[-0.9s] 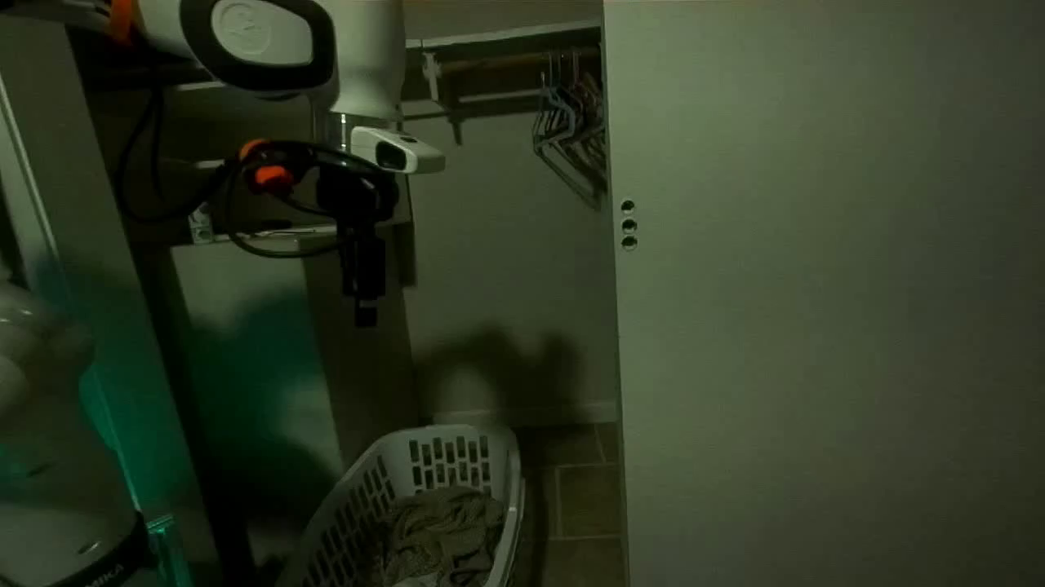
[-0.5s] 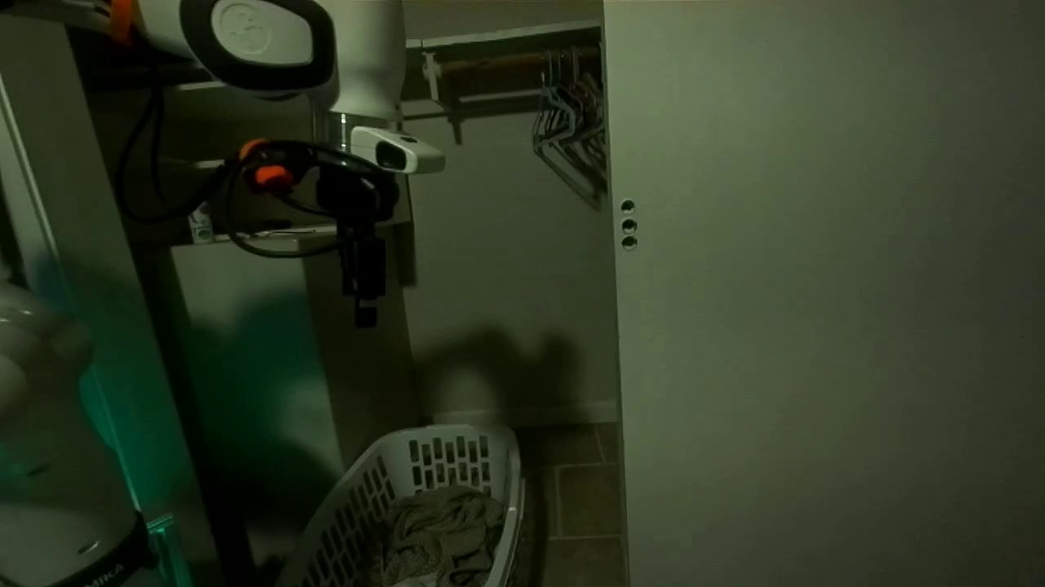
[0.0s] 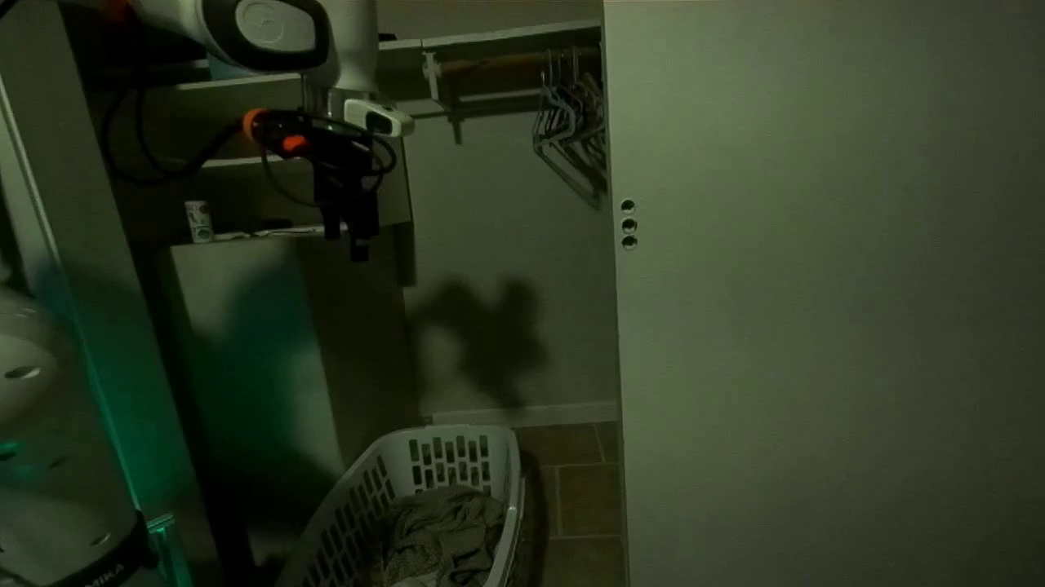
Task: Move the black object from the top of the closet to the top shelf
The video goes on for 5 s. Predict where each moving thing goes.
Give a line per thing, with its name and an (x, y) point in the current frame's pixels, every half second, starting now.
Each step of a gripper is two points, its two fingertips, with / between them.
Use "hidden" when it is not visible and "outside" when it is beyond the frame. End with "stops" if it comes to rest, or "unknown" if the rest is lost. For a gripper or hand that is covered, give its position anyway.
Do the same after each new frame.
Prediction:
black robot gripper: (331, 240)/(359, 261) (298, 162)/(335, 183) (288, 130)/(328, 150) (279, 101)/(322, 120) (271, 72)/(317, 90) (263, 50)/(308, 65) (264, 48)/(307, 61) (264, 49)/(306, 62) (264, 52)/(305, 63) (266, 57)/(305, 67) (275, 60)/(295, 67)

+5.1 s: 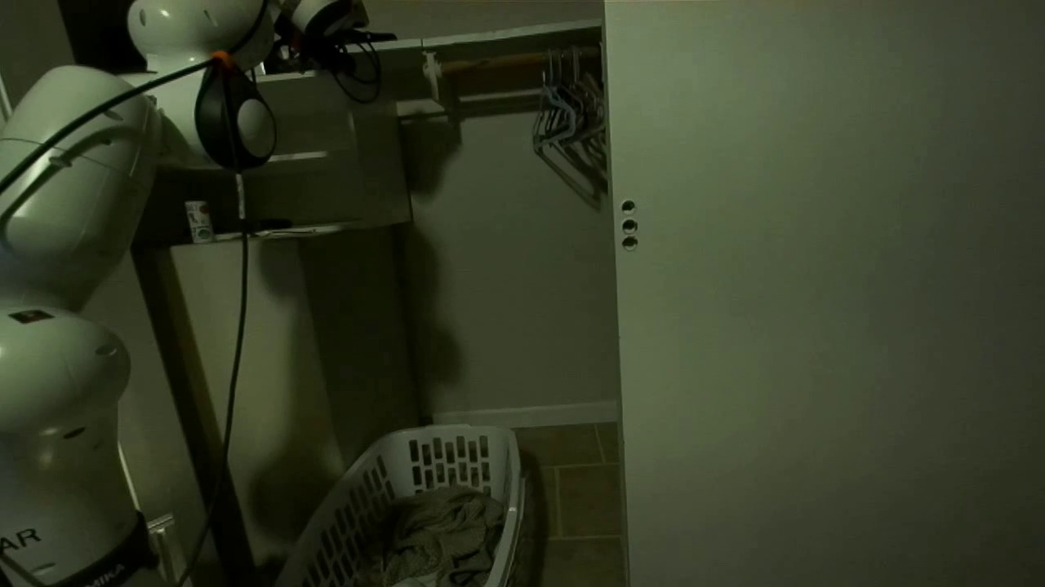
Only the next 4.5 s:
small black object: (282, 64) (282, 62) (282, 60) (292, 59) (287, 83) (301, 104) (315, 124) (327, 140) stops
black robot gripper: (276, 60)/(294, 67) (275, 59)/(291, 64) (274, 57)/(289, 62) (285, 55)/(300, 60) (281, 78)/(296, 83) (295, 99)/(310, 104) (310, 119)/(325, 124) (320, 134)/(336, 140) (309, 126)/(336, 137) (299, 118)/(336, 134)

